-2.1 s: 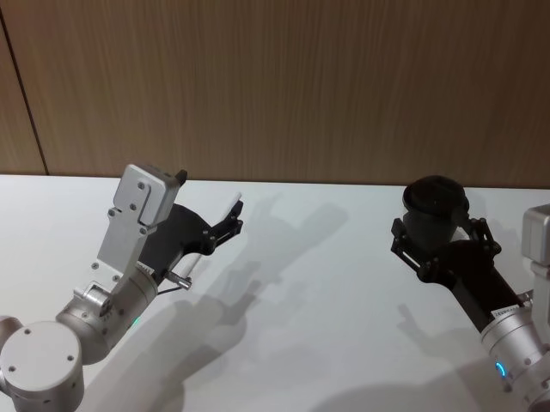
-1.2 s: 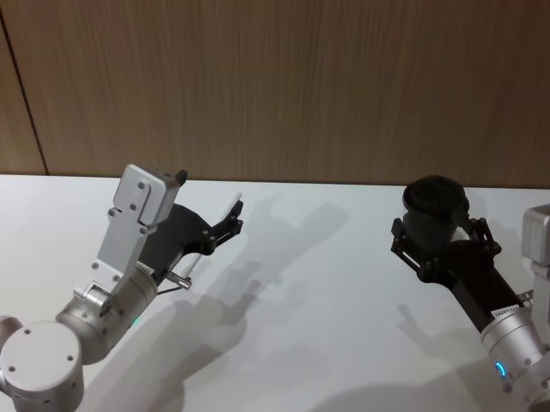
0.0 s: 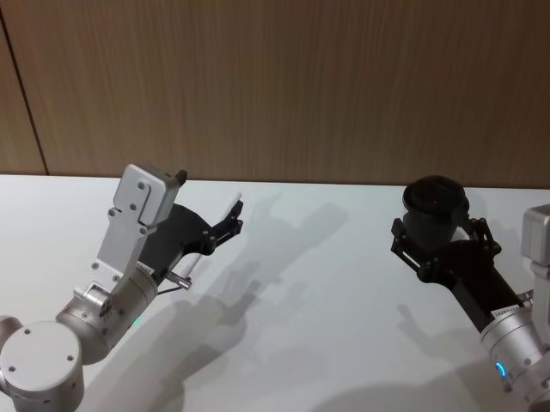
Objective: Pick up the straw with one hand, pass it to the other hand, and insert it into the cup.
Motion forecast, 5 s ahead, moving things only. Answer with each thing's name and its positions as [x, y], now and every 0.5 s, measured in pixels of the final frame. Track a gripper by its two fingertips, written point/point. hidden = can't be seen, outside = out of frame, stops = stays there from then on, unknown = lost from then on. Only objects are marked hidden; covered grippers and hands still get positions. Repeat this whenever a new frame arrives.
robot's left gripper: [185, 173]/[238, 203] [185, 173]/[238, 204] [182, 174]/[236, 204] [167, 185]/[221, 211] [159, 193]/[212, 215] [158, 203]/[211, 220] [154, 211]/[206, 230] [156, 218]/[207, 237] [159, 227]/[209, 245] stops

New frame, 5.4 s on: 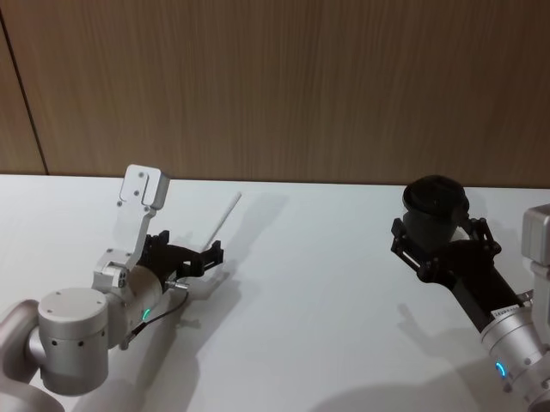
robot's left gripper: [166, 233]/[216, 245] [170, 249]/[219, 259] [170, 254]/[218, 265] [172, 255]/[214, 265] [175, 256]/[212, 265] [177, 257]/[210, 265] [180, 258]/[208, 265] [182, 259]/[205, 264] [184, 260]/[202, 264] [187, 261]/[200, 264] [188, 262]/[197, 264]

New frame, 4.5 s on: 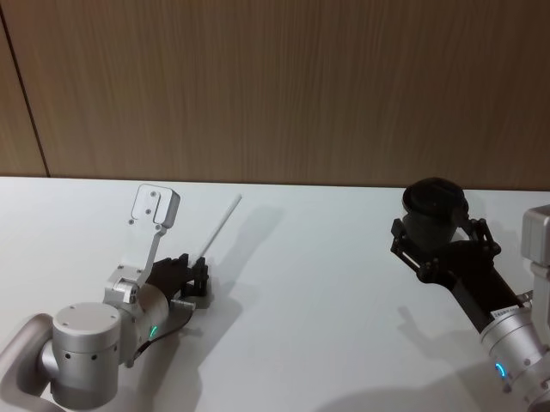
white straw: [211, 237] [211, 238] [208, 238] [208, 237] [211, 234] [221, 204] [242, 185] [272, 172] [297, 164] [313, 164] [322, 164]
robot's left gripper: [187, 261]/[200, 264] [188, 262]/[197, 264] [190, 262]/[195, 263] [191, 263]/[193, 263] [194, 259]/[196, 260] [200, 230]/[202, 231] [210, 208]/[212, 208] [233, 198]/[235, 199] [257, 195]/[259, 197] [269, 196]/[271, 198] [273, 197]/[275, 198]

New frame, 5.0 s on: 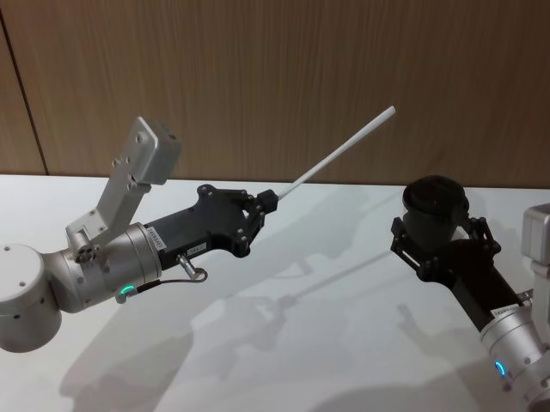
robot's right gripper: [397, 222]/[456, 209] [377, 193]/[434, 182] [364, 153]/[416, 152] [366, 117]/[407, 131] [364, 98]/[392, 129] [362, 110]/[387, 148] [361, 116]/[387, 153] [350, 111]/[377, 148] [347, 111]/[369, 140] [353, 119]/[363, 131] [359, 125]/[361, 128]

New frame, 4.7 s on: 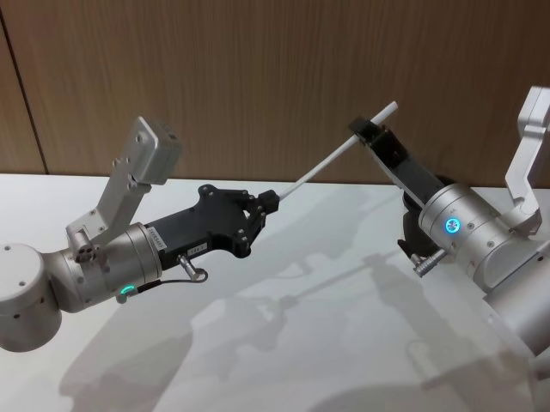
white straw: [324, 164] [324, 164] [324, 165] [325, 167] [326, 167] [326, 165] [329, 159] [348, 144] [379, 129] [405, 121] [423, 116]
robot's left gripper: [274, 197]/[276, 199] [274, 197]/[276, 199] [274, 197]/[276, 199] [273, 192]/[282, 202] [267, 181]/[293, 212] [261, 176]/[298, 219] stops
robot's right gripper: [356, 123]/[361, 129] [359, 126]/[361, 127] [360, 126]/[361, 127] [360, 126]/[361, 127] [360, 126]/[361, 127] [360, 126]/[361, 127] [357, 115]/[359, 117] [367, 96]/[368, 97] [399, 79]/[401, 80] [421, 72]/[423, 72] [436, 71]/[438, 71]

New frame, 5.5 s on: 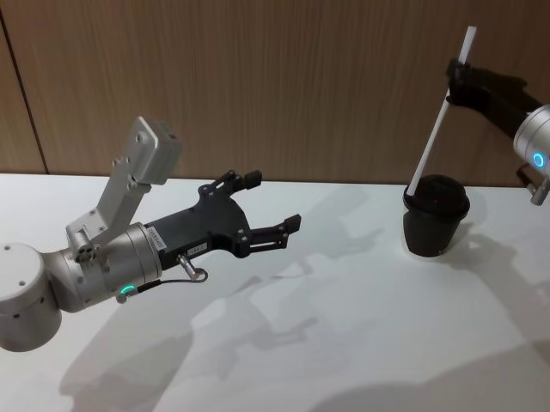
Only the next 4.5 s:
white straw: [441, 111] [450, 109] [452, 112] [450, 118] [446, 127] [439, 155] [432, 183] [428, 199] stops
robot's left gripper: [261, 176]/[298, 219] [261, 176]/[298, 219] [261, 176]/[298, 219] [261, 176]/[298, 219] [261, 176]/[298, 219] [261, 176]/[298, 219] [261, 176]/[298, 219] [266, 170]/[304, 214] [270, 146]/[311, 186] [262, 121]/[307, 155]
robot's right gripper: [453, 64]/[455, 64] [460, 62]/[462, 62] [460, 67]/[462, 67] [456, 73]/[458, 73] [454, 80]/[456, 79] [446, 82]/[461, 79] [431, 85]/[473, 77] [422, 88]/[478, 77] [413, 91]/[471, 76] [406, 105]/[465, 86]

